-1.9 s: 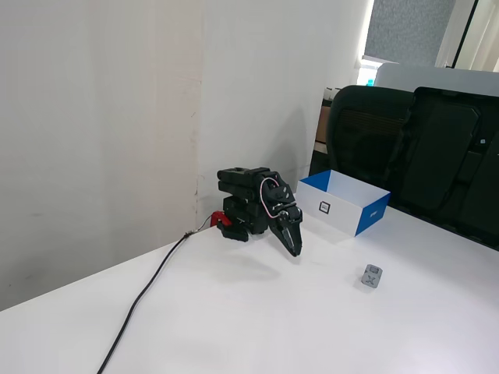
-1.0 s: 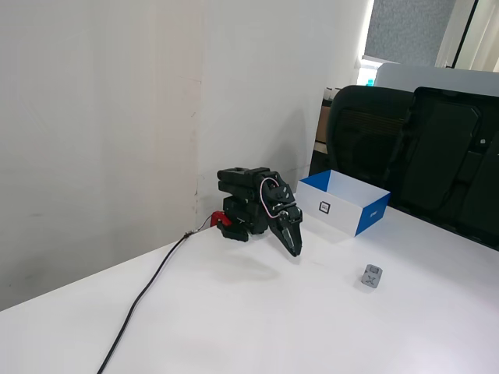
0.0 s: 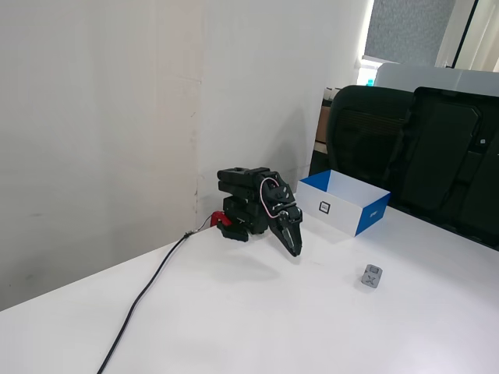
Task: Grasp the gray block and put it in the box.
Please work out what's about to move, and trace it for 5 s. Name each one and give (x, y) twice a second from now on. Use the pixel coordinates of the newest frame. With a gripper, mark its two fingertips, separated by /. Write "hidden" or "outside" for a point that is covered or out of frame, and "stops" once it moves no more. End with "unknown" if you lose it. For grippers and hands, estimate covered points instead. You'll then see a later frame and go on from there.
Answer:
black robot gripper: (295, 256)/(299, 255) (294, 257)/(298, 255) (296, 253)/(300, 251) (304, 247)/(308, 246) (333, 245)/(338, 245) (362, 253)/(368, 253) (383, 252)/(388, 252) (387, 256)/(393, 256) (372, 256)/(378, 256) (367, 258)/(373, 260) (368, 258)/(373, 259)

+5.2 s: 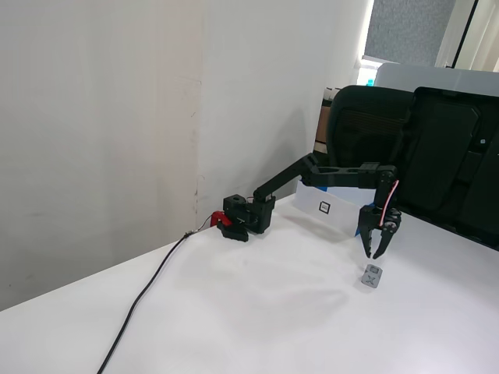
gray block: (372, 276) (372, 276) (372, 276) (372, 276) (372, 276) (371, 276) (373, 272) (381, 246) (384, 202) (363, 181) hidden
black robot gripper: (369, 258)/(374, 259) (360, 259)/(366, 261) (362, 265)/(373, 269) (364, 265)/(383, 271) (364, 268)/(385, 275) (363, 269)/(382, 276) (365, 265)/(384, 271) (372, 240)/(392, 244) (375, 199)/(394, 197) (356, 181)/(370, 175) (343, 177)/(355, 169)

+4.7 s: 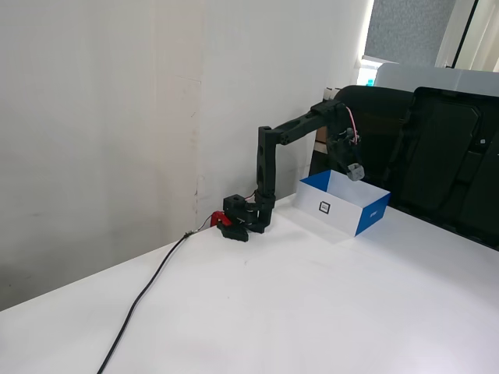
black robot gripper: (348, 174)/(361, 166) (339, 179)/(351, 172) (331, 183)/(342, 178) (333, 189)/(340, 185) (350, 196)/(355, 195) (362, 217)/(367, 214) (338, 228)/(343, 226) (315, 240)/(320, 238) (307, 248)/(311, 246) (301, 254)/(305, 252) (296, 256)/(300, 254)

